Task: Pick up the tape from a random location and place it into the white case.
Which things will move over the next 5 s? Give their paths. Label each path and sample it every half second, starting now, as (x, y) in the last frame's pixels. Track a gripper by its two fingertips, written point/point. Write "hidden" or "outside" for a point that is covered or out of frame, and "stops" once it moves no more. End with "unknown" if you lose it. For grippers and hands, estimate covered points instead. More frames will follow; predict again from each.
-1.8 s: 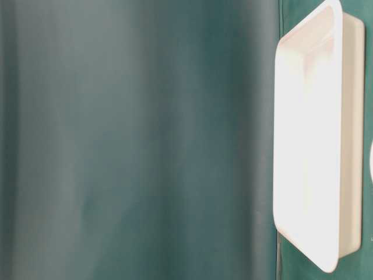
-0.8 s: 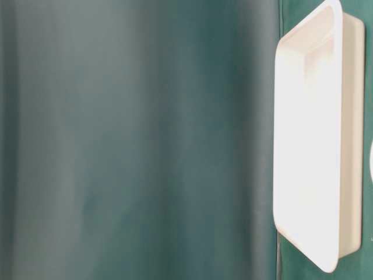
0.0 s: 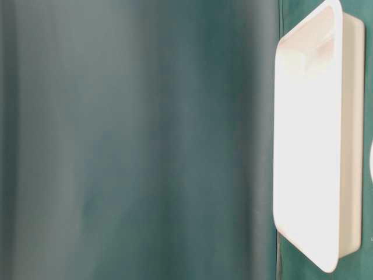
left gripper: outside outside outside outside outside (235, 258)/(242, 279) (237, 259)/(244, 279) (244, 256)/(251, 279) (290, 255)/(303, 279) (367, 258)/(372, 279) outside

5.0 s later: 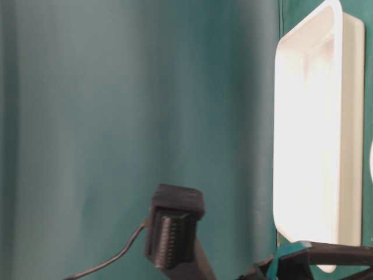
black tape roll: hidden hidden hidden hidden (305, 268) (199, 275) (175, 278) (175, 278) (178, 271) (181, 263) (184, 254)
left gripper: outside outside outside outside (319, 272)/(325, 279) outside outside outside outside outside (191, 243)/(194, 249)

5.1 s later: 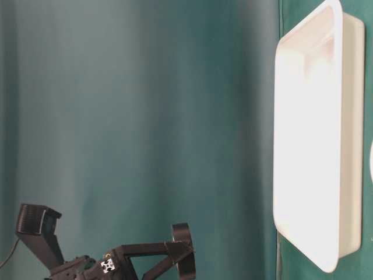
black tape roll: (184, 253) (186, 214) (200, 143) (204, 133) (205, 134) (206, 136) (239, 134) (277, 134) (300, 135) (316, 138) (317, 138)
left gripper: (191, 243)/(194, 249) (191, 203)/(194, 208) (209, 132)/(212, 136) (214, 123)/(217, 126) (214, 124)/(217, 127) (216, 127)/(219, 129) (250, 124)/(253, 127) (290, 124)/(293, 127) (313, 125)/(317, 128) (316, 129)/(330, 137) (287, 124)/(295, 125)

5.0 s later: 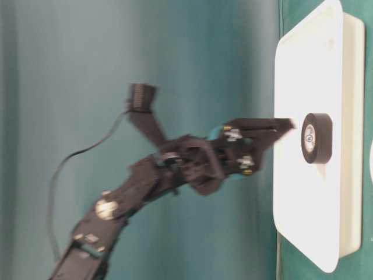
left gripper: (286, 124)/(294, 125) (221, 127)/(226, 129) (215, 117)/(220, 120) (220, 114)/(229, 114) outside outside outside outside outside outside outside

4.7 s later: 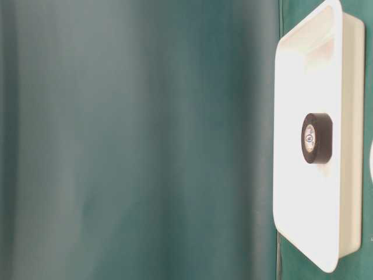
right gripper: outside outside outside (253, 152)/(224, 175) (300, 120)/(264, 147) (339, 93)/(296, 124) (338, 94)/(295, 125) (356, 97)/(309, 128) (371, 108)/(362, 132) outside outside

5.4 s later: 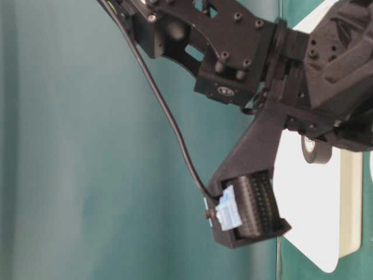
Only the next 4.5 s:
yellow tape roll: hidden hidden (372, 96) (303, 67) (233, 52) (222, 51) (222, 52) (219, 62) (207, 100) (194, 112)
right gripper: outside outside (372, 97)/(372, 111) (311, 78)/(296, 95) (238, 66)/(228, 85) (226, 65)/(218, 84) (227, 66)/(218, 84) (224, 74)/(216, 90) (213, 107)/(208, 111) (200, 113)/(196, 112)

